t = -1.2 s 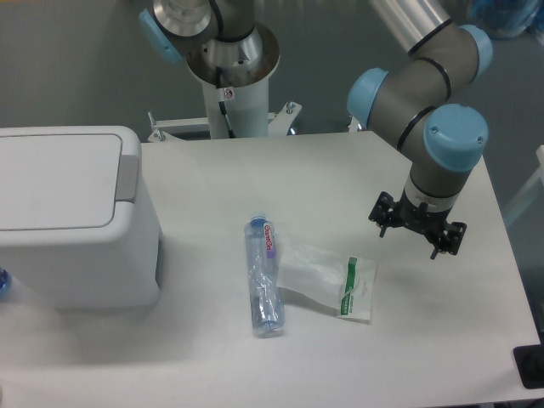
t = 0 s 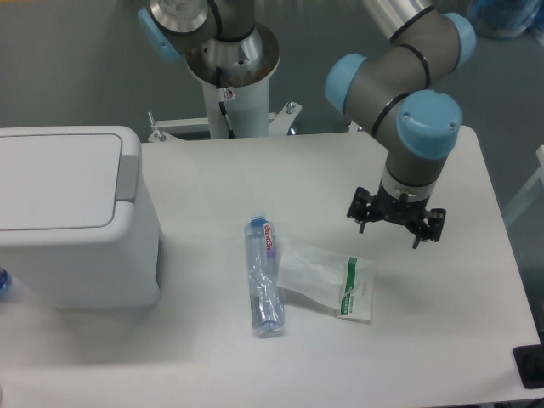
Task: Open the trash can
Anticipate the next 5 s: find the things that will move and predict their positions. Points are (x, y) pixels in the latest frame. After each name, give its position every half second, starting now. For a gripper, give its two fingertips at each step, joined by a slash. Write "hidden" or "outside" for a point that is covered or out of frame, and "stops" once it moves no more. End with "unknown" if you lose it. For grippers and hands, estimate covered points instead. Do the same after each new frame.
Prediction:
white trash can lid: (58, 181) (58, 181) (58, 181) (58, 181) (58, 181) (58, 181) (52, 173) (2, 110) hidden hidden hidden
gripper: (413, 243)/(364, 231) (371, 242)/(319, 234) (324, 230)/(269, 222) (248, 216)/(188, 204) (205, 202)/(146, 185) (193, 195)/(134, 177) (190, 194)/(131, 176) (190, 196)/(132, 178) (240, 202)/(176, 185) (370, 228)/(311, 220) (426, 242)/(373, 229)

